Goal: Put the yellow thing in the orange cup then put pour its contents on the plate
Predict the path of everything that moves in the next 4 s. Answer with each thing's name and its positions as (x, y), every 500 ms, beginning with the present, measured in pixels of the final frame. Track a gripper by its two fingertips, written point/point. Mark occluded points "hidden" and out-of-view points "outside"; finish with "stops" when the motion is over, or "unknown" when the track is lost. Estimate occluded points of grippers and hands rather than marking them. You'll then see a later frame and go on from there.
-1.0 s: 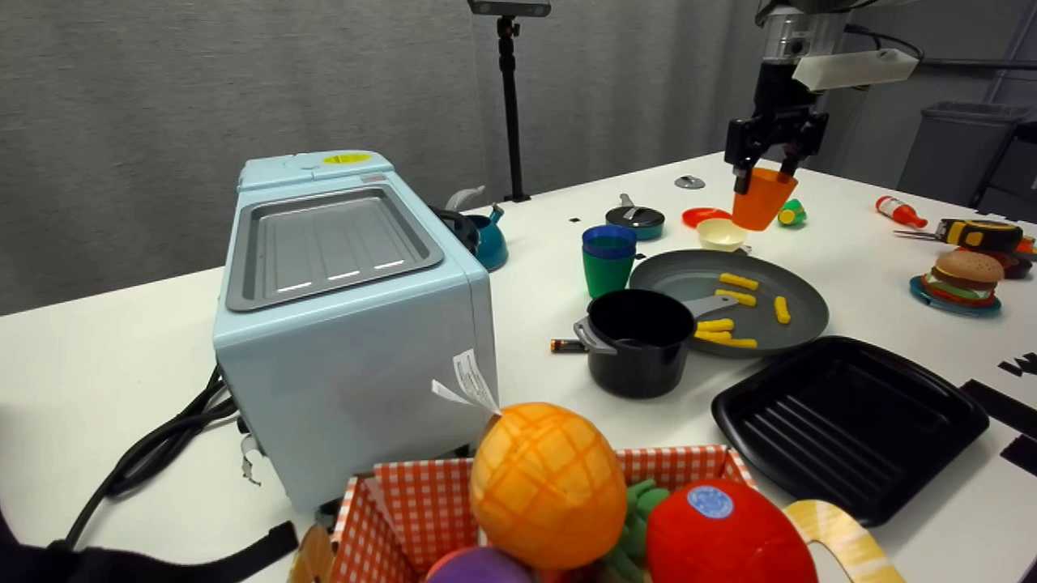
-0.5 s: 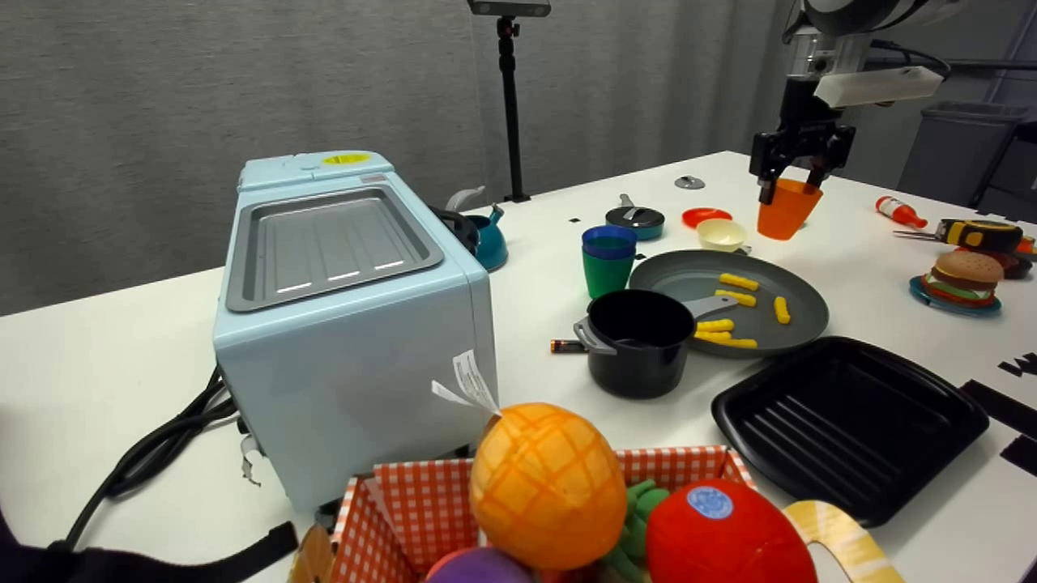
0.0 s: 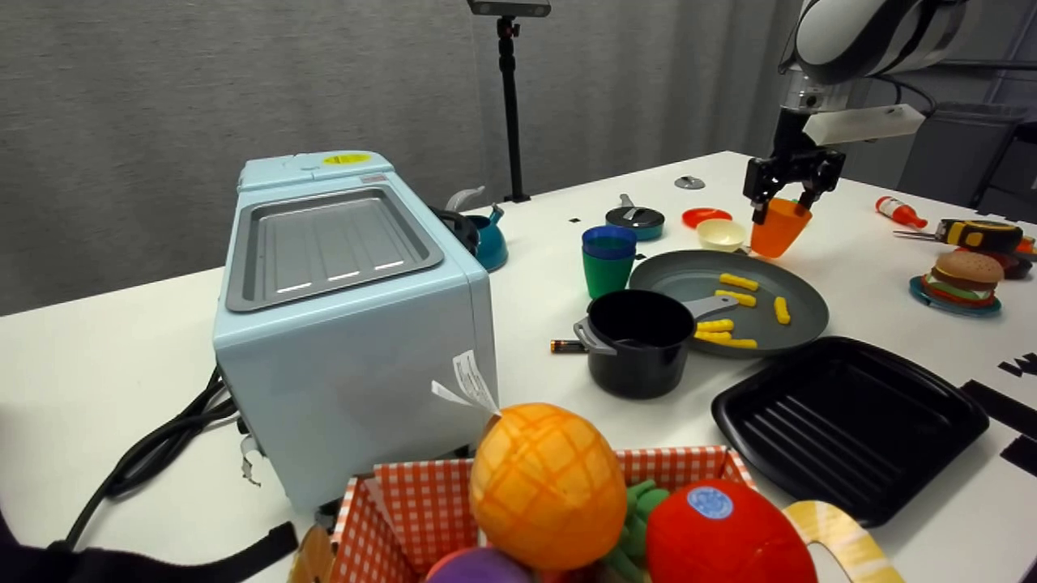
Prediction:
gripper: (799, 217)/(761, 223) (795, 227)/(755, 233) (788, 222)/(740, 229) (747, 185)/(701, 189) (724, 147)/(678, 149) (712, 147)/(669, 150) (713, 166)/(676, 173) (727, 174)/(693, 183) (728, 174)/(693, 183)

